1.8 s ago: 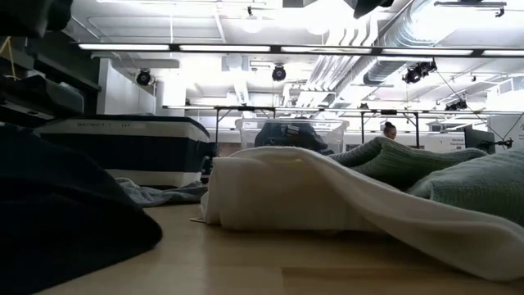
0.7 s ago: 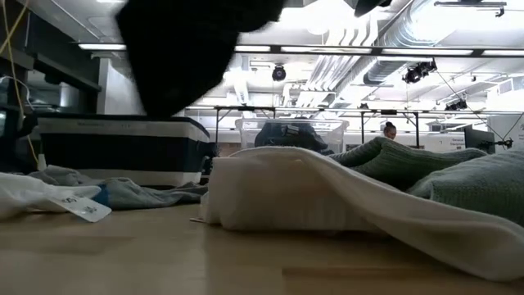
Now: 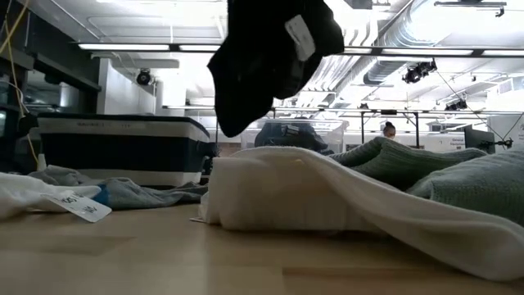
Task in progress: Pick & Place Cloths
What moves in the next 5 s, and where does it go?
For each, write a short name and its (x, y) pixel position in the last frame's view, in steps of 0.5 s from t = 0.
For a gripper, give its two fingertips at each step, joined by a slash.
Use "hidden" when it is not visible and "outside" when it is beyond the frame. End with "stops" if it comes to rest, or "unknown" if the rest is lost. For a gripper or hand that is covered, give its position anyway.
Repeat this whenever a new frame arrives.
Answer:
black garment with white tag: (270, 49) (278, 51) (308, 43) (298, 33) (289, 23) (296, 27) (298, 47) (294, 78) (289, 108) (288, 122) (287, 129)
robot's right gripper: outside outside (294, 3)/(294, 25) (287, 0)/(289, 21) (279, 1)/(279, 2) (289, 9)/(289, 10) (291, 31)/(291, 31) (286, 78)/(286, 79) (277, 121)/(277, 122) (285, 147)/(285, 147) (270, 140)/(282, 147)

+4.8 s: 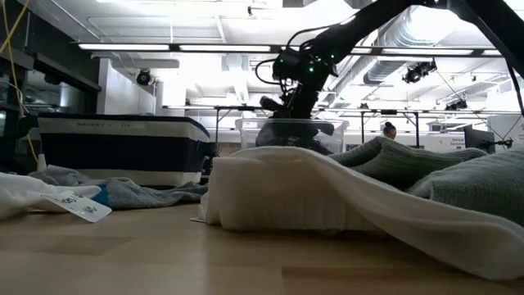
black garment with white tag: (288, 131) (286, 127) (283, 123) (282, 122) (282, 123) (282, 123) (283, 126) (283, 135) stops
robot's right gripper: (279, 145)/(284, 147) (257, 128)/(273, 141) (273, 108)/(288, 119) (290, 96)/(307, 105) (285, 77)/(301, 90) (272, 89)/(290, 100) (284, 111)/(302, 117) (280, 139)/(299, 144) (278, 125)/(297, 132) (276, 99)/(292, 108) (266, 94)/(281, 103)

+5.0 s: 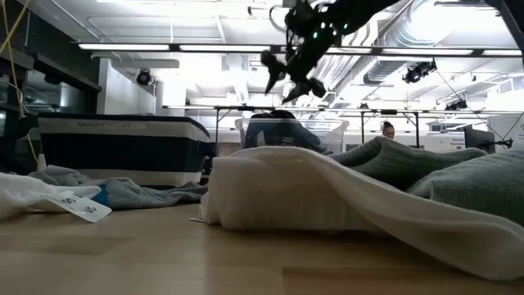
robot's right gripper: (266, 94)/(281, 103) (268, 140)/(286, 148) (266, 115)/(283, 125) (281, 87)/(296, 99) (329, 74)/(337, 84) (348, 111)/(344, 119) (352, 158)/(346, 160) (331, 180)/(329, 180) (328, 210)/(329, 208) (337, 212)/(337, 213) (363, 153)/(363, 153)

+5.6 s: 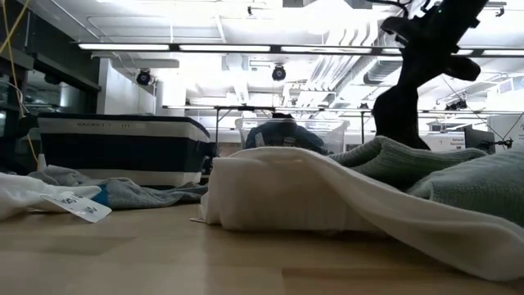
black sock: (399, 131) (388, 107) (391, 90) (396, 106) (402, 121) (402, 140) (399, 157) hidden hidden hidden hidden
robot's left gripper: outside outside (185, 4)/outside (166, 3)/outside (158, 8)/outside stops
robot's right gripper: (398, 97)/(398, 97) (389, 59)/(389, 59) (389, 42)/(389, 42) (392, 64)/(392, 64) (395, 90)/(395, 90) (395, 122)/(395, 121) (401, 151)/(401, 151) (394, 154)/(394, 154) (386, 154)/(400, 154) (379, 122)/(401, 125) (356, 84)/(376, 96)

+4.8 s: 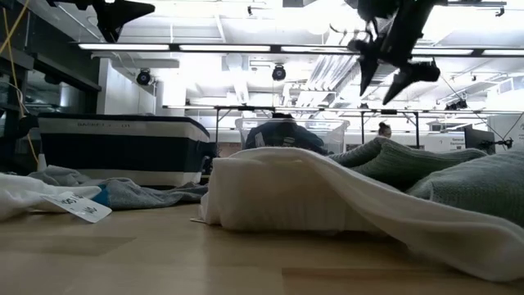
green sock: (450, 180) (450, 180) (450, 180) (448, 184) (446, 187) (448, 173) (443, 112) (383, 88) (399, 113) (410, 137) (402, 160)
robot's left gripper: (155, 7)/outside (155, 10)/outside (152, 19)/outside (133, 6)/outside (107, 19)/outside (103, 35)/outside (103, 34)/outside (111, 41)/(80, 2) (113, 44)/(83, 5) stops
robot's right gripper: (361, 97)/(382, 105) (369, 57)/(387, 79) (463, 20)/(450, 65) outside/(494, 174) outside/(501, 243) outside (434, 61)/(434, 62) (391, 71)/(391, 71) (418, 95)/(419, 95) (410, 124)/(410, 124) (393, 162)/(393, 162)

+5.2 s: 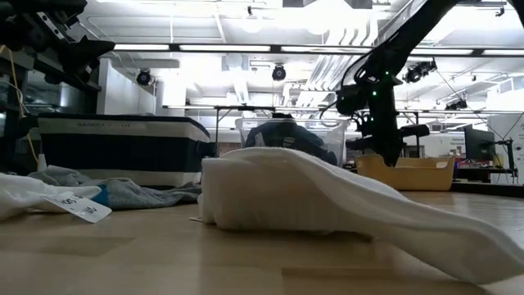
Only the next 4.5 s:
white sock: (339, 206) (339, 206) (339, 206) (339, 206) (339, 206) (339, 205) (333, 198) (323, 183) (313, 183) (286, 119)
robot's left gripper: (113, 44)/(84, 4) (113, 44)/(84, 4) (113, 44)/(84, 5) (113, 44)/(84, 4) (113, 44)/(84, 4) (113, 44)/(84, 4) (107, 61)/(80, 23) stops
robot's right gripper: (390, 172)/(390, 172) (385, 160)/(396, 159) (365, 132)/(383, 137) (357, 89)/(374, 99) (350, 45)/(358, 70) (322, 99)/(321, 126) (302, 192)/(304, 190) (317, 238)/(315, 234) (311, 189)/(311, 190) (286, 92)/(287, 94)

